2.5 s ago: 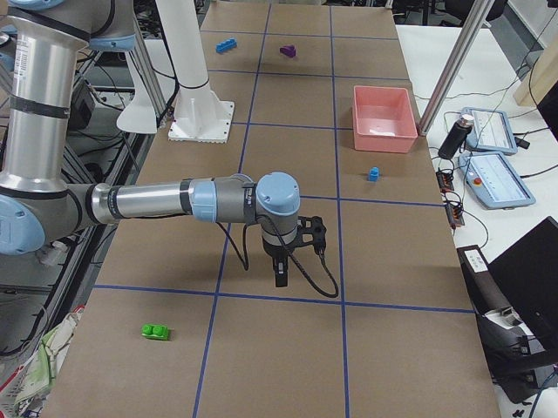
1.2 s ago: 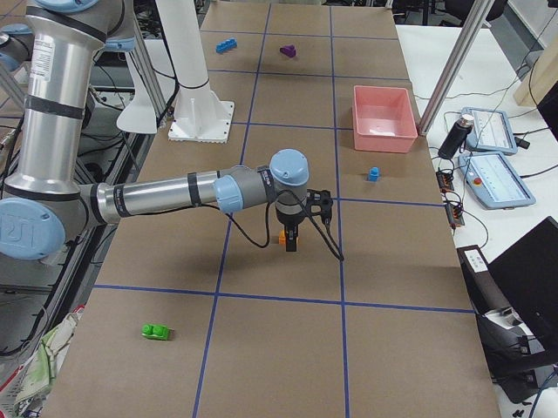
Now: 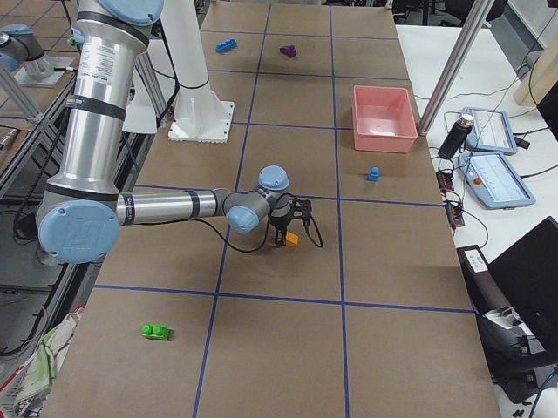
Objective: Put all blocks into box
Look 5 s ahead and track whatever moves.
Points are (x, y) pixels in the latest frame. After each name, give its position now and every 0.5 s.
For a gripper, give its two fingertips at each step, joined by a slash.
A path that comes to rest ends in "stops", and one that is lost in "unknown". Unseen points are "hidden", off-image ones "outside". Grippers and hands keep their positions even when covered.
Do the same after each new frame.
orange block: (291, 239) (329, 198) (361, 164) (379, 141) (398, 118) (390, 123) (379, 132) stops
robot's left gripper: outside outside outside outside outside (334, 3)/(327, 8) (321, 25)/(312, 30) (306, 36)/(296, 41) (297, 42)/(287, 47) (293, 48)/(285, 53) (291, 50)/(288, 53)
robot's right gripper: (285, 233)/(284, 243) (307, 207)/(306, 216) (360, 154)/(360, 162) (394, 125)/(394, 132) (394, 113)/(394, 119) (382, 111)/(381, 121) (380, 105)/(378, 120) (379, 100)/(377, 114) (378, 101)/(377, 115) (378, 103)/(377, 117) (383, 107)/(383, 122)

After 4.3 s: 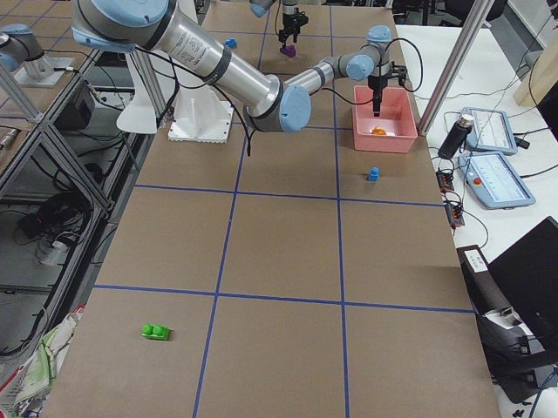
purple block: (288, 50) (292, 50) (296, 50) (317, 56) (353, 67) (386, 77) hidden (384, 117) stops
small blue block: (373, 174) (373, 174) (373, 174) (373, 174) (373, 174) (373, 174) (373, 174) (373, 175) (379, 162) (390, 139) (388, 127)
robot's left gripper: (295, 45)/(284, 51) (291, 50)/(286, 53) (295, 50)/(293, 53) (322, 51)/(321, 53) (363, 58)/(365, 60) (386, 75)/(389, 79) (380, 79)/(387, 90) (379, 79)/(386, 91) (378, 81)/(384, 92) (378, 75)/(382, 86) (371, 54)/(370, 65)
robot's right gripper: (378, 102)/(377, 116) (379, 104)/(379, 118) (387, 115)/(388, 130) (393, 137)/(397, 153) (390, 151)/(394, 168) (383, 157)/(387, 174) (375, 160)/(379, 176) (373, 168)/(375, 183) (375, 171)/(376, 178) (391, 145)/(391, 151) (398, 109)/(396, 114)

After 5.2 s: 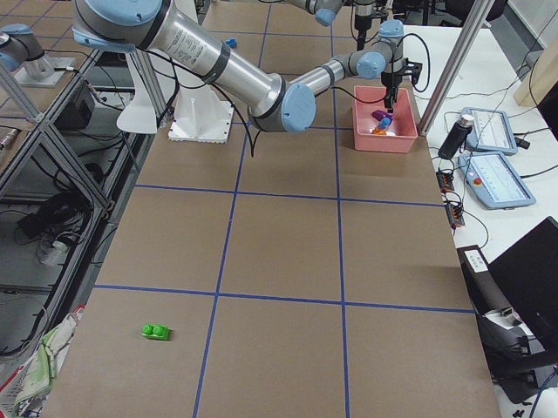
small blue block: (385, 124) (388, 127) (392, 129) (396, 132) stops
robot's left gripper: (364, 50)/(361, 60) (336, 38)/(332, 46) (305, 27)/(302, 35) (274, 23)/(271, 30) (249, 28)/(247, 36) (233, 34)/(230, 44) (231, 36)/(227, 45) (230, 37)/(226, 46) (226, 40)/(222, 49) stops
robot's right gripper: (394, 104)/(392, 111) (391, 93)/(386, 108) (386, 91)/(382, 105) (384, 96)/(381, 111) (381, 97)/(378, 112) stops

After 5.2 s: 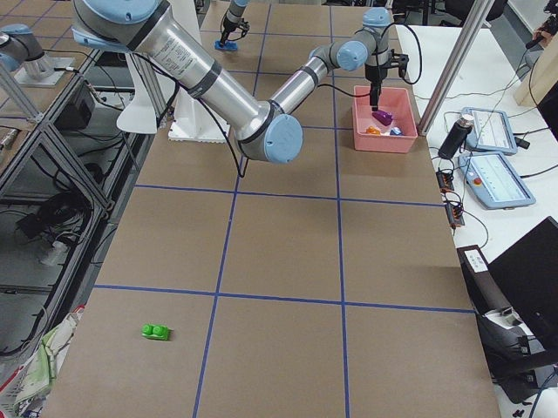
long blue block: (226, 45) (224, 39) (234, 39) (265, 48) (295, 57) (323, 76) (350, 100) (373, 121) stops
robot's left gripper: (223, 43)/(221, 48) (222, 43)/(220, 46) (225, 36)/(223, 38) (252, 48)/(252, 48) (290, 63)/(290, 63) (337, 76)/(339, 77) (373, 90)/(376, 92) (374, 81)/(378, 88) (371, 63)/(373, 69) (369, 57)/(368, 64) (368, 56)/(367, 62)
robot's right gripper: (378, 95)/(375, 110) (379, 95)/(377, 110) (384, 100)/(383, 115) (390, 119)/(391, 136) (387, 141)/(390, 158) (368, 161)/(371, 179) (332, 186)/(336, 207) (289, 211)/(289, 233) (237, 251)/(232, 277) (185, 299)/(177, 329) (169, 309)/(161, 340)

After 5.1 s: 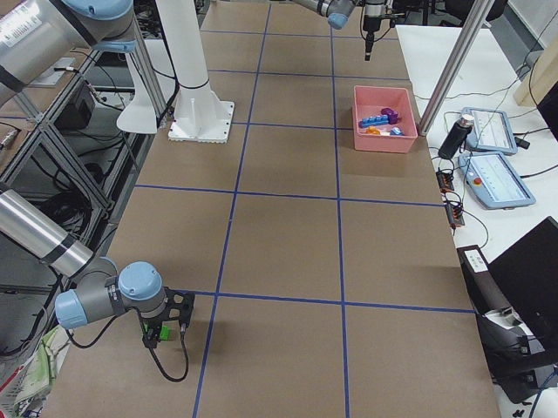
green block: (155, 332) (155, 332) (168, 326) (188, 316) (217, 302) (295, 266) (347, 201) (391, 140) (392, 107) (384, 120) (385, 124)
robot's right gripper: (168, 309)/(160, 339) (164, 317)/(159, 346) (160, 326)/(157, 344) (168, 328)/(167, 339) (220, 299)/(221, 309) (309, 256)/(311, 265) (372, 196)/(374, 204) (393, 133)/(394, 139) (394, 104)/(395, 110) (385, 106)/(386, 112) (385, 100)/(387, 114)

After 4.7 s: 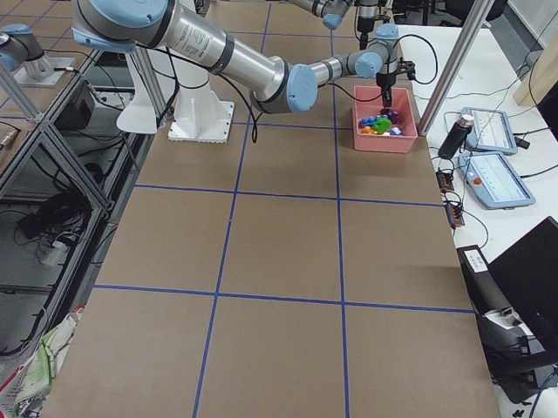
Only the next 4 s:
robot's left gripper: (362, 55)/(361, 62) (362, 52)/(362, 58) (359, 30)/(355, 37) (348, 5)/(345, 12) outside/(322, 1) outside stops
robot's right gripper: (384, 105)/(386, 113) (387, 100)/(389, 113) (386, 108)/(390, 123) (375, 147)/(381, 165) (350, 192)/(356, 215) (324, 223)/(327, 249) (317, 226)/(320, 253) (315, 228)/(317, 255) (314, 229)/(316, 256)

